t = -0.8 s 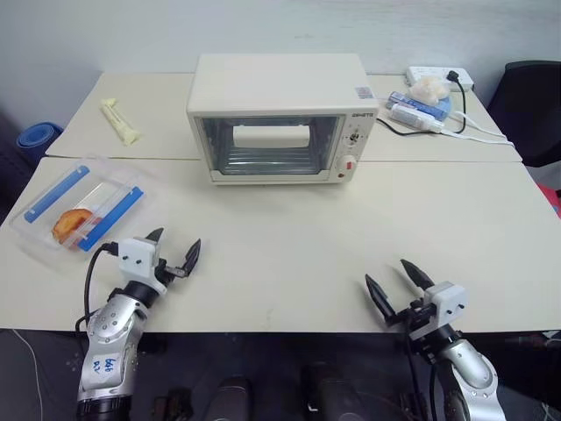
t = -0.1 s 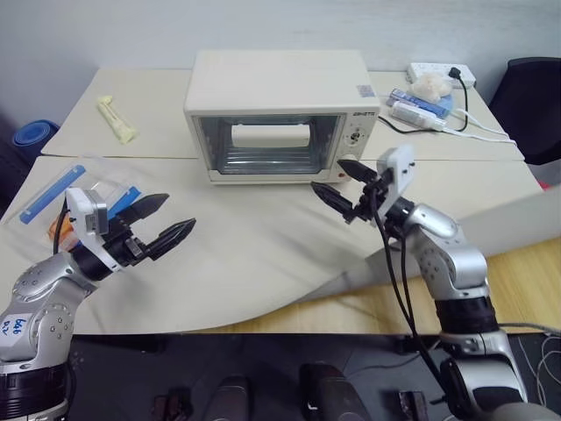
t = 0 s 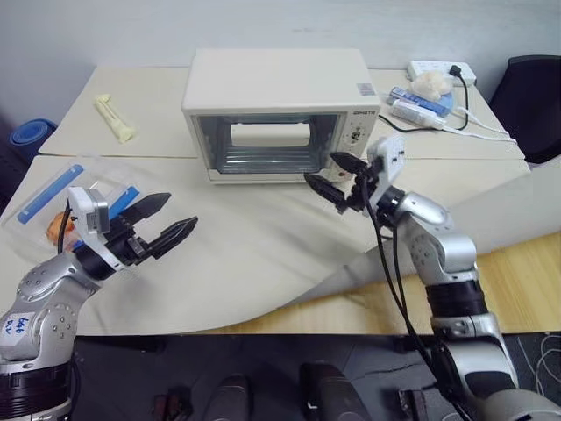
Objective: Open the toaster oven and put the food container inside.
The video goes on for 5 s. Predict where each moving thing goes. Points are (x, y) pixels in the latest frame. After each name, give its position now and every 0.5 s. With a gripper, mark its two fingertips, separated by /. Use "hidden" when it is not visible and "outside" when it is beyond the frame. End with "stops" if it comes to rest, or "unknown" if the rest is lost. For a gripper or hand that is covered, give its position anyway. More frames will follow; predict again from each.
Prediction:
glass toaster oven door with white handle: (269, 146) (269, 146) (265, 164) (260, 182) (270, 203) (268, 213) (273, 213) (276, 213) (271, 214) (269, 214) (274, 213)
clear food container with blue clips holding chicken wings: (74, 210) (74, 210) (69, 212) (64, 214) (77, 208) (76, 209) (85, 205) (89, 204) (82, 209) (77, 213) (121, 211)
left gripper: (171, 194)/(197, 218) (171, 199)/(200, 220) (187, 176)/(203, 188) (202, 153)/(206, 156) (219, 192)/(221, 195) (191, 204)/(203, 213) (87, 247)/(117, 246) (29, 269)/(60, 260) (42, 243)/(53, 244) (40, 232)/(44, 236) (77, 210)/(75, 221)
right gripper: (303, 175)/(330, 154) (274, 167)/(304, 143) (274, 200)/(298, 169) (274, 234)/(293, 195) (340, 260)/(361, 224) (366, 257)/(392, 221) (333, 258)/(353, 213) (315, 261)/(331, 213) (317, 261)/(333, 214) (318, 262)/(335, 216) (333, 266)/(353, 222)

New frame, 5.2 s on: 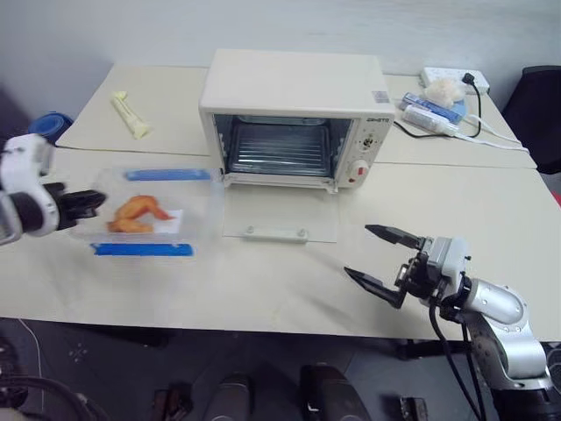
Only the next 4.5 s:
glass toaster oven door with white handle: (277, 213) (273, 213) (278, 213) (273, 213) (274, 213) (275, 213) (270, 212) (267, 210) (266, 207) (264, 194)
clear food container with blue clips holding chicken wings: (152, 209) (265, 200) (273, 196) (265, 196) (268, 184) (272, 172) (269, 151) (267, 142) stops
left gripper: (105, 196)/(99, 211) (219, 182)/(218, 196) (231, 170)/(227, 183) (198, 148)/(198, 154) (217, 176)/(218, 181) (236, 203)/(238, 207) (228, 173)/(231, 177) (217, 170)/(222, 181) (197, 193)/(206, 221) (160, 201)/(175, 236)
right gripper: (344, 268)/(365, 226) (352, 274)/(379, 235) (351, 268)/(382, 231) (343, 268)/(367, 232) (319, 238)/(333, 218) (295, 207)/(298, 204) (291, 178)/(294, 174) (294, 179)/(297, 175) (307, 204)/(309, 201) (319, 205)/(321, 202)

